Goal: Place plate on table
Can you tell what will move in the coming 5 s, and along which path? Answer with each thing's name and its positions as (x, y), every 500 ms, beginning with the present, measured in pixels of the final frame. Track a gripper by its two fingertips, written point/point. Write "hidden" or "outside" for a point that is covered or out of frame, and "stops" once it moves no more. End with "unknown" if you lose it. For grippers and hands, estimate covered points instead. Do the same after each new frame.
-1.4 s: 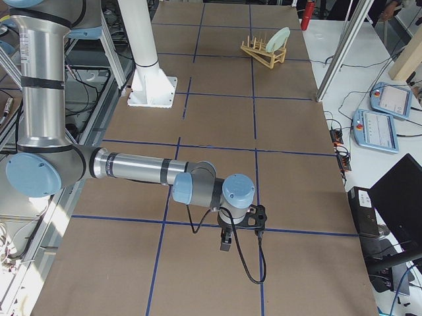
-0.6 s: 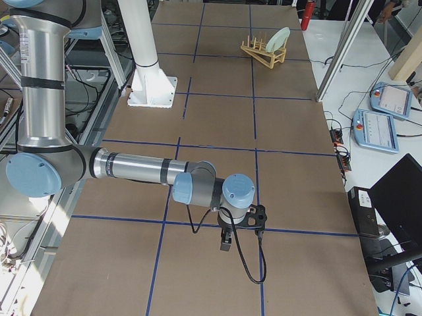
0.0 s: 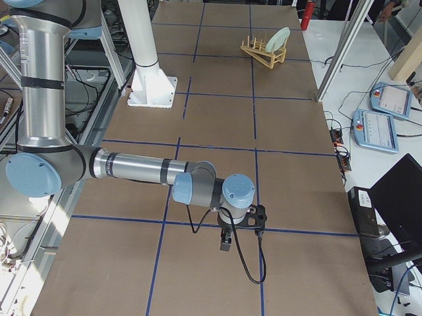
robot's left gripper: outside outside/(265, 1) (265, 12)/(269, 10) (270, 24)/(277, 19) (274, 31)/(282, 24) (275, 34)/(284, 27) (278, 37)/(285, 31) (282, 35)/(282, 35) (282, 33)/(282, 33) (280, 31)/(280, 31) (279, 29)/(279, 29)

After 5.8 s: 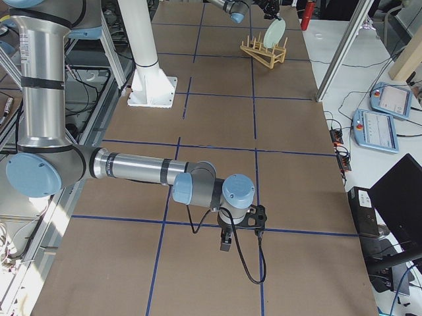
pale green plate: (274, 34) (276, 25) (275, 17) (270, 11) (263, 21) (256, 31) (248, 40) (239, 49) (231, 58) (231, 73) (231, 73)
robot's left gripper: (279, 24)/(280, 23) (283, 13)/(283, 13) (279, 3)/(279, 3) outside (270, 3)/(270, 3) (263, 23)/(263, 23) (245, 52)/(245, 52) (231, 64)/(231, 64) (226, 65)/(226, 66) (227, 60)/(223, 69) (229, 55)/(226, 64)

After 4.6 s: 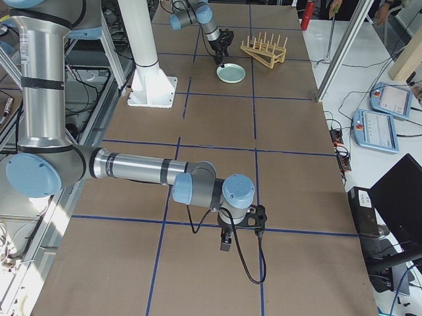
robot's left gripper: (227, 59)/(223, 69) (233, 51)/(230, 60) (251, 26)/(248, 33) (260, 0)/(256, 7) outside outside/(243, 2) outside/(239, 1) stops

